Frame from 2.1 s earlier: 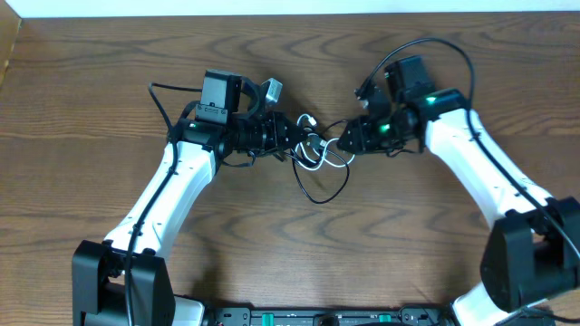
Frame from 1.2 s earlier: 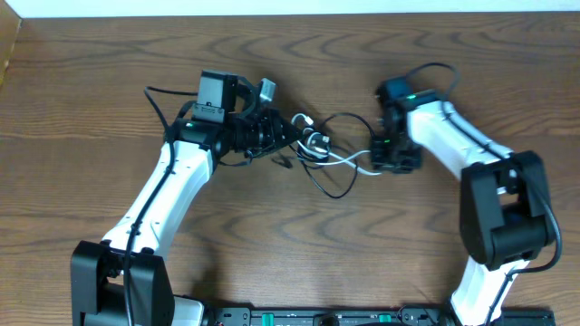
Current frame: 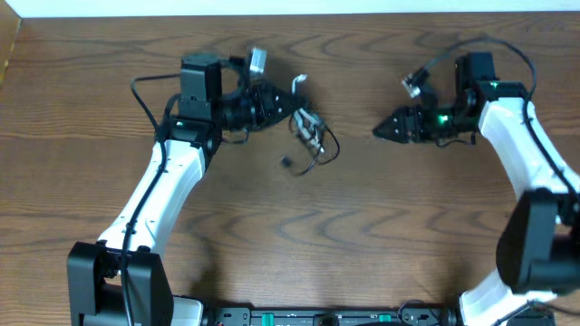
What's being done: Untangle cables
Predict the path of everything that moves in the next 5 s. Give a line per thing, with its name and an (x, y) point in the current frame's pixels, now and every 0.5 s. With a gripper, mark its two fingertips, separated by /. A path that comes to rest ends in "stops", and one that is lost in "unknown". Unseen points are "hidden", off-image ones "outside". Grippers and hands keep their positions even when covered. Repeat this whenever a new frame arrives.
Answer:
white cable: (307, 119) (319, 140) (332, 154) (329, 146) (325, 140) (319, 138) (325, 139) (369, 145) (382, 145) (371, 140) (361, 141)
black cable: (313, 143) (319, 154) (329, 161) (329, 155) (329, 150) (323, 151) (328, 153) (361, 152) (370, 152) (358, 153) (351, 156)
robot's left gripper: (306, 102)/(307, 102) (316, 106)/(316, 106) (321, 110)/(321, 109) (321, 110)/(321, 109) (322, 108)/(322, 107) (321, 107)/(321, 106) (321, 107)/(321, 106) (303, 103)/(304, 102) (301, 130)/(311, 123) (322, 144)/(330, 140) (330, 134)/(341, 127)
robot's right gripper: (372, 129)/(387, 129) (344, 121)/(358, 111) (323, 137)/(339, 124) (322, 123)/(324, 122) (340, 128)/(352, 128) (328, 134)/(347, 137) (327, 148)/(328, 148) (400, 152)/(400, 152) (383, 152)/(383, 152) (361, 146)/(361, 146) (348, 148)/(349, 148)

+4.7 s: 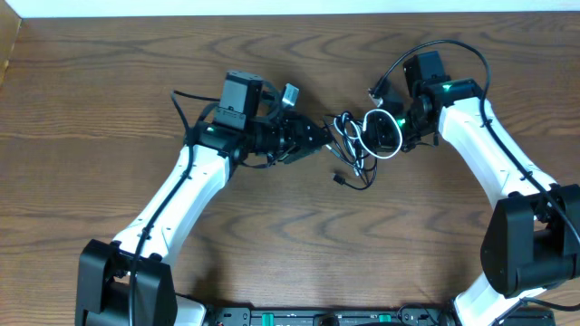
white cable: (368, 138) (357, 143) (355, 144) (364, 139) (390, 138) (362, 147) (361, 150) (352, 154) (349, 152) stops
black cable: (354, 153) (348, 158) (347, 159) (371, 152) (406, 155) (372, 150) (372, 153) (362, 158) (359, 160) stops
robot's left gripper: (326, 145)/(334, 140) (331, 135)/(341, 128) (341, 140)/(342, 139) (322, 132)/(323, 131) (306, 125)/(307, 124) (327, 138)/(330, 134) (341, 153)/(348, 149) (337, 156)/(348, 149) (332, 155)/(343, 149) (338, 149)/(342, 147) (343, 153)/(344, 152)
robot's right gripper: (356, 145)/(356, 145) (346, 148)/(347, 148) (347, 148)/(347, 148) (400, 145)/(400, 145) (412, 139)/(412, 139) (374, 142)/(376, 142) (369, 142)/(370, 142) (358, 146)/(358, 146) (353, 149)/(354, 149) stops

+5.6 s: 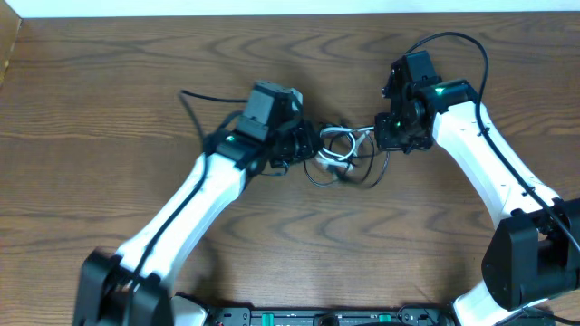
white cable: (341, 147) (288, 149) (303, 137) (304, 138) (312, 131) (299, 128) (296, 128) (293, 123) (295, 124) (324, 131) (378, 134)
black cable: (346, 158) (285, 154) (304, 146) (300, 145) (311, 138) (306, 134) (306, 132) (311, 132) (315, 135) (335, 143) (372, 132)
robot's left gripper: (325, 141)/(327, 141) (303, 118)/(304, 118) (295, 110)/(296, 109) (314, 96)/(315, 95) (316, 93)/(317, 92) (318, 79)/(319, 78) (302, 98)/(302, 97) (275, 126)/(276, 124) (272, 126)/(274, 123) (266, 137)/(281, 119) (297, 132)/(314, 119)
robot's right gripper: (385, 141)/(387, 141) (387, 143)/(390, 143) (344, 120)/(360, 111) (322, 129)/(337, 117) (315, 121)/(328, 112) (324, 114)/(336, 114) (327, 109)/(349, 107) (310, 113)/(328, 108) (312, 110)/(316, 109) (352, 115)/(352, 115) (374, 110)/(374, 110)

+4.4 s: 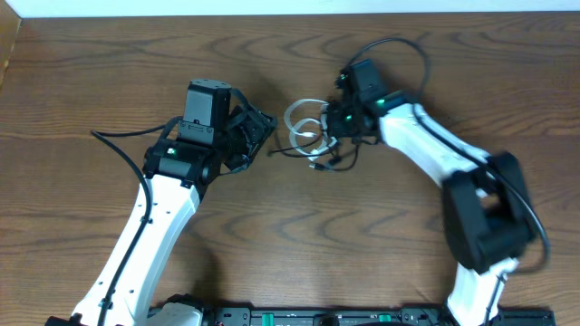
white cable: (309, 130) (384, 134) (353, 133) (341, 138) (338, 137) (350, 122) (359, 116) (355, 136) (345, 121) (334, 120) (322, 129)
black cable: (324, 146) (377, 129) (353, 140) (343, 149) (343, 150) (355, 127) (365, 118) (365, 151) (357, 134) (350, 129) (345, 133)
robot's left gripper: (266, 137)/(280, 118) (290, 131)/(307, 116) (309, 131)/(327, 123) (326, 135)/(345, 129) (331, 138)/(342, 134) (321, 136)/(322, 136) (317, 140)/(319, 140) (318, 123)/(319, 123) (334, 94)/(334, 94) (337, 82)/(337, 81) (337, 83)/(338, 82)
robot's right gripper: (335, 123)/(335, 123) (378, 108)/(378, 108) (353, 113)/(353, 113) (339, 116)/(339, 116) (335, 116)/(335, 116) (334, 105)/(334, 105) (443, 77)/(443, 77) (521, 120)/(521, 120) (439, 95)/(468, 100) (357, 103)/(381, 101) (321, 111)/(343, 117)

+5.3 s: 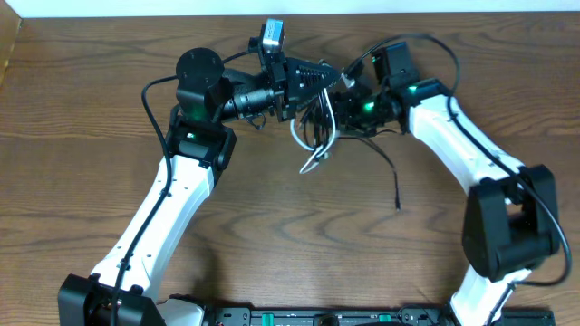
white cable: (314, 134) (309, 121) (308, 103) (317, 135) (319, 172) (320, 176) (321, 174) (322, 173) (322, 173) (322, 171) (325, 169)
black cable: (342, 136) (339, 118) (338, 98) (330, 125) (329, 154) (321, 163) (316, 163) (314, 162) (314, 162) (313, 161) (319, 164)
robot's left gripper: (338, 83)/(338, 82) (318, 70)/(317, 70) (274, 64)/(274, 63) (274, 99)/(274, 98) (276, 156)/(279, 154) (263, 162)/(277, 155) (303, 152)/(322, 156) (347, 168)/(365, 177) (353, 176)/(367, 186) (359, 179)/(367, 185) (356, 190)/(358, 190)
robot's right gripper: (311, 120)/(331, 127) (344, 135)/(368, 144) (385, 141)/(409, 149) (391, 142)/(412, 148) (387, 139)/(408, 144) (389, 115)/(422, 122) (387, 96)/(425, 101) (399, 103)/(437, 110) (398, 108)/(436, 115) (398, 111)/(435, 118) (383, 122)/(418, 127)

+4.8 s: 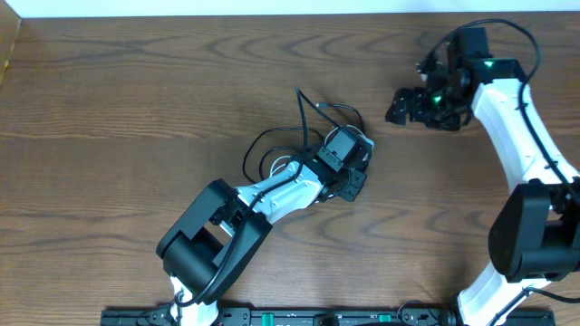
white cable: (322, 170) (330, 168) (332, 167) (327, 162) (321, 158) (317, 158) (315, 162) (312, 166) (308, 165) (304, 163) (302, 162)
black cable: (312, 160) (330, 170) (332, 168) (333, 167) (333, 166) (332, 160) (330, 151) (328, 142) (318, 136) (306, 130) (299, 127)
robot's left gripper: (359, 182)/(362, 183) (362, 165)/(363, 166) (337, 141)/(338, 142) (341, 131)/(342, 131) (338, 125)/(339, 124) (336, 122)/(337, 121) (312, 88)/(313, 88) (316, 82)/(316, 83) (296, 72)/(296, 73) (255, 48)/(255, 49) (253, 47)/(252, 47)
robot's right gripper: (386, 118)/(421, 122) (380, 121)/(408, 127) (372, 104)/(394, 103) (344, 121)/(365, 116) (335, 126)/(358, 121) (394, 115)/(394, 115) (375, 117)/(399, 117) (323, 129)/(351, 123) (319, 149)/(349, 149) (339, 160)/(374, 161) (322, 106)/(359, 88)

